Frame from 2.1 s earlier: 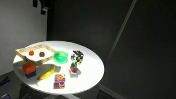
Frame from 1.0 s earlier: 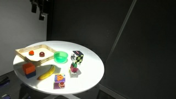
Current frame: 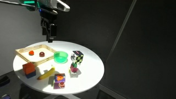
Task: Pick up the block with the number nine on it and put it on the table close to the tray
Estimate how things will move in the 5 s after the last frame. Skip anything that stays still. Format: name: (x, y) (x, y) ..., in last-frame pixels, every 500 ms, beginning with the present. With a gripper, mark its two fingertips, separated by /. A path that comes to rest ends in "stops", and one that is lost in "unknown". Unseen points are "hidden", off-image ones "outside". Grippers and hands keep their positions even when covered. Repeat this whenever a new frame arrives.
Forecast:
gripper: (50, 42)/(44, 36) (53, 54)/(50, 47) (53, 63)/(50, 56) (54, 65)/(51, 58) (54, 66)/(51, 58) (56, 71)/(54, 63) (58, 76)/(56, 68) (60, 77)/(59, 70) (61, 80)/(60, 72) (61, 83)/(60, 75) (60, 83)/(60, 77)

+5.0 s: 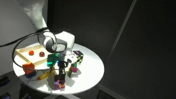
colorful soft block with number nine: (60, 82) (59, 81) (57, 77) (56, 71) (54, 67) (52, 66) (51, 64) (49, 63) (48, 61) (46, 59) (45, 58)
gripper: (60, 83)/(60, 77) (60, 81)/(59, 77) (58, 76)/(57, 73) (58, 69)/(56, 66) (56, 65)/(53, 62) (54, 63)/(49, 61) (53, 62)/(48, 60) (53, 62)/(48, 60) (51, 59)/(45, 58) (49, 57)/(43, 57) (48, 56)/(42, 56)

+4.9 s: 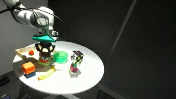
colorful soft block with number nine: (45, 59) (46, 58) (47, 59) (45, 61) (44, 63) (43, 64) (41, 66) stops
gripper: (48, 57)/(42, 56) (48, 56)/(42, 56) (49, 56)/(43, 57) (48, 58)/(42, 59) (47, 60)/(41, 61) (47, 61)/(40, 62) (49, 59)/(38, 61) (50, 58)/(38, 60) (49, 57)/(37, 58) (46, 56)/(34, 55) (43, 57)/(33, 54)

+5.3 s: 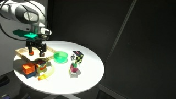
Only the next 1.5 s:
gripper: (41, 57)/(31, 53) (38, 53)/(28, 49) (36, 47)/(26, 43) (36, 43)/(26, 39)

